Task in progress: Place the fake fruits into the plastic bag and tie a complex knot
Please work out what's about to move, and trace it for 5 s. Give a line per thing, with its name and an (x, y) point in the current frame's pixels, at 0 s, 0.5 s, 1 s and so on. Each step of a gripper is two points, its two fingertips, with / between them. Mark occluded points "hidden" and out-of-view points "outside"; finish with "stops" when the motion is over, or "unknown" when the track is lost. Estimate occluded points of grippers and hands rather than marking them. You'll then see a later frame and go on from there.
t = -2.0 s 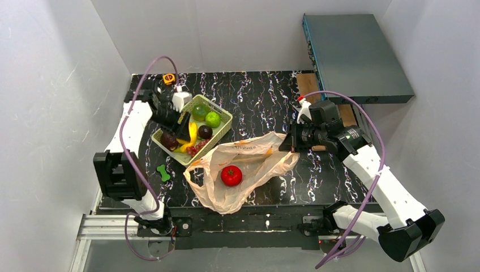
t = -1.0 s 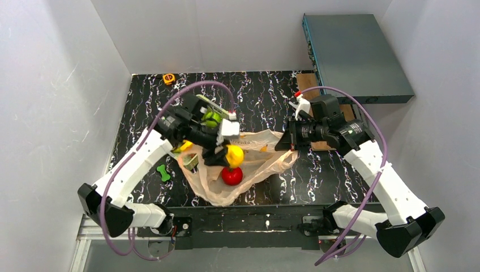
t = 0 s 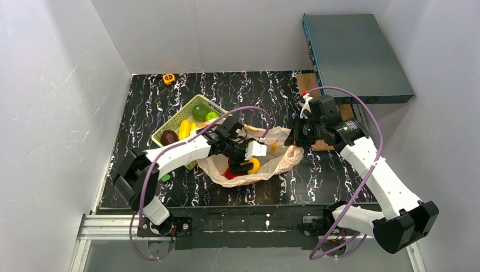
pale orange plastic bag: (247, 156) (250, 157) (245, 158) (245, 159) (245, 159) (244, 160) (244, 160) (243, 161) (245, 161) (245, 164) (246, 171)
red tomato: (233, 171) (232, 170) (231, 173) (231, 173) (231, 173) (231, 173) (231, 173) (231, 173) (231, 174) (233, 178) (237, 182)
bunch of red grapes: hidden (197, 147) (197, 147) (197, 147) (197, 147) (198, 147) (220, 138) (242, 130) (239, 158) (243, 169) (249, 172)
robot's left gripper: (250, 161)/(248, 174) (258, 138)/(257, 161) (186, 103)/(202, 115) (177, 136)/(192, 141) (193, 149)/(202, 153) (199, 149)/(201, 150) (201, 106)/(202, 106) (243, 143)/(243, 145) (242, 161)/(242, 163) (247, 129)/(249, 154) (195, 106)/(209, 114)
robot's right gripper: (286, 143)/(286, 143) (287, 150)/(287, 150) (287, 149)/(287, 149) (287, 150)/(287, 150) (288, 150)/(288, 150) (288, 151)/(288, 151) (286, 150)/(286, 150) (285, 149)/(285, 149) (285, 149)/(285, 149) (285, 150)/(285, 150) (287, 153)/(287, 153)

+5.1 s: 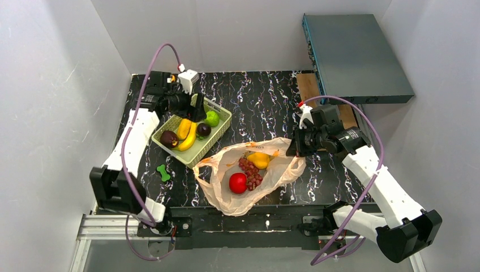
pale orange plastic bag: (246, 174) (246, 175) (246, 175) (245, 173) (243, 169) (243, 165) (243, 167) (243, 170) (242, 168) (239, 163) (238, 159)
light green perforated basket: (192, 130) (192, 130) (192, 130) (192, 130) (192, 130) (192, 130) (192, 130) (190, 129) (171, 123) (143, 113) (143, 112)
red tomato: (239, 183) (239, 183) (239, 183) (239, 183) (239, 182) (234, 180) (229, 181) stops
round dark purple plum: (203, 130) (203, 130) (205, 130) (217, 127) (238, 119) (249, 156) (249, 155) (249, 155) (249, 154) stops
yellow banana: (189, 137) (189, 137) (189, 137) (189, 137) (189, 137) (189, 137) hidden (187, 137) (172, 130) (148, 121) (143, 120)
bright green apple: (212, 119) (212, 119) (212, 119) (212, 119) (212, 119) (212, 119) hidden (212, 119) hidden hidden (162, 99)
dark green lime: (199, 112) (199, 112) hidden hidden hidden hidden (199, 112) (199, 112) hidden hidden (149, 95)
robot's left gripper: (192, 109)/(206, 117) (195, 130)/(210, 135) (202, 131)/(209, 133) (199, 119)/(206, 123) (233, 113)/(236, 126) (240, 154)/(241, 172) (234, 101)/(243, 119) (220, 127)/(227, 129) (199, 134)/(209, 136) (178, 117)/(192, 121) (174, 139)/(183, 142)
robot's right gripper: (287, 153)/(287, 153) (288, 154)/(288, 154) (288, 155)/(288, 155) (288, 155)/(288, 155) (285, 147)/(285, 147) (283, 144)/(283, 144) (284, 147)/(284, 147) (285, 149)/(285, 149) (283, 146)/(283, 146) (277, 138)/(277, 138) (277, 132)/(277, 132)

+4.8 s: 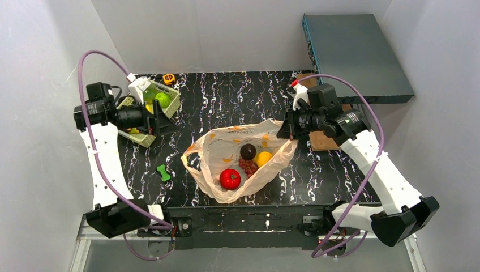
pale orange plastic bag: (238, 160) (238, 156) (236, 150) (225, 141) (224, 141) (223, 139) (228, 147) stops
red tomato: (230, 179) (230, 177) (227, 172) (217, 160) (216, 159) (217, 155) hidden hidden hidden hidden hidden
yellow pear: (263, 159) (262, 159) (257, 159) (251, 159) (251, 159) (251, 159) hidden hidden hidden hidden hidden
bunch of red grapes: (249, 168) (248, 165) (244, 163) (236, 160) (235, 160) (234, 159) hidden hidden hidden hidden hidden
round dark purple plum: (248, 151) (248, 150) (247, 149) (241, 145) (241, 144) (238, 146) hidden hidden hidden hidden hidden
robot's left gripper: (167, 124)/(180, 128) (180, 152)/(190, 156) (193, 145)/(193, 145) (184, 119)/(184, 119) (183, 121)/(183, 121) (178, 116)/(178, 116) (166, 121)/(166, 121) (175, 87)/(189, 101) (263, 119)/(266, 133) (271, 127)/(271, 127) (264, 119)/(264, 119)
robot's right gripper: (278, 135)/(278, 135) (277, 128)/(277, 128) (271, 114)/(272, 114) (274, 119)/(294, 115) (263, 149)/(276, 144) (263, 131)/(263, 131) (280, 110)/(280, 110) (267, 106)/(267, 106) (265, 107)/(265, 107) (264, 107)/(273, 108) (276, 128)/(284, 108)

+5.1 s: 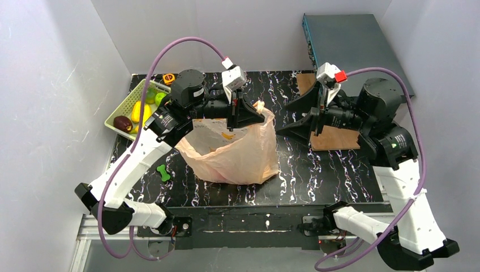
pale orange plastic bag: (230, 148) (230, 148) (230, 149) (228, 151) (229, 153) (227, 153) (226, 153) (229, 155) (233, 158) (239, 165) (236, 161)
robot's left gripper: (264, 119)/(264, 119) (265, 122)/(265, 122) (263, 119)/(263, 124) (245, 102)/(252, 120) (257, 111)/(259, 114) (254, 116)/(254, 116) (256, 112)/(256, 113) (224, 120)/(229, 144) (239, 164)/(239, 166) (238, 168)/(238, 168) (231, 139)/(236, 157)
robot's right gripper: (275, 128)/(283, 107) (254, 135)/(259, 110) (251, 128)/(256, 116) (252, 128)/(256, 119) (250, 131)/(253, 120) (250, 139)/(259, 114) (238, 129)/(239, 128) (244, 127)/(244, 127) (247, 126)/(247, 126) (246, 132)/(246, 132) (242, 119)/(242, 119)

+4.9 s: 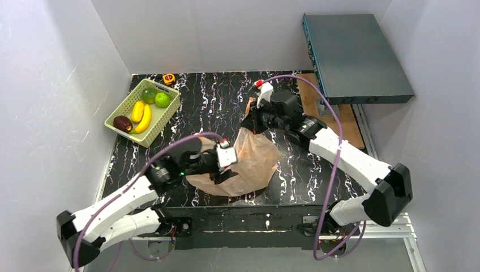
pale orange plastic bag: (236, 161) (235, 163) (234, 165) (229, 162) (226, 159) (226, 155) (231, 155) (239, 156) (240, 158) stops
bunch of red grapes: hidden hidden (234, 170) hidden hidden hidden hidden hidden hidden (239, 160) (239, 160)
robot's left gripper: (236, 158)/(239, 173) (230, 118)/(237, 127) (239, 111)/(244, 116) (245, 111)/(245, 111) (239, 102)/(239, 102) (226, 94)/(226, 94) (214, 92)/(215, 92) (199, 106)/(207, 123) (205, 122)/(212, 137) (230, 125)/(230, 144) (247, 135)/(246, 147)
robot's right gripper: (242, 122)/(242, 122) (237, 126)/(238, 126) (236, 127)/(236, 126) (232, 131)/(239, 122) (231, 123)/(248, 115) (228, 131)/(239, 127) (234, 131)/(234, 131) (249, 126)/(249, 126) (255, 142)/(255, 142) (250, 141)/(250, 141) (249, 141)/(249, 141)

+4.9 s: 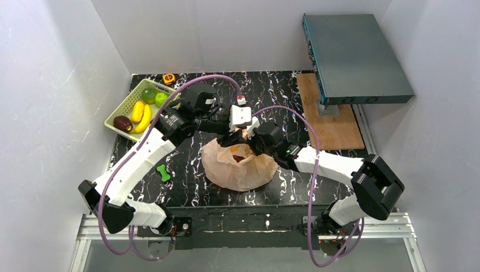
robot's left gripper: (247, 130)/(247, 141) (246, 131)/(246, 131) (239, 125)/(239, 125) (236, 129)/(236, 129) (238, 130)/(238, 130) (239, 128)/(239, 128) (229, 115)/(234, 126) (222, 130)/(225, 142) (230, 139)/(230, 139) (233, 140)/(233, 140) (209, 126)/(218, 150)
robot's right gripper: (248, 141)/(248, 141) (247, 140)/(247, 140) (239, 143)/(249, 130) (242, 129)/(259, 112) (242, 137)/(250, 122) (236, 132)/(238, 128) (237, 132)/(237, 132) (238, 132)/(238, 132) (235, 139)/(238, 133) (232, 139)/(234, 133) (235, 134)/(235, 134)

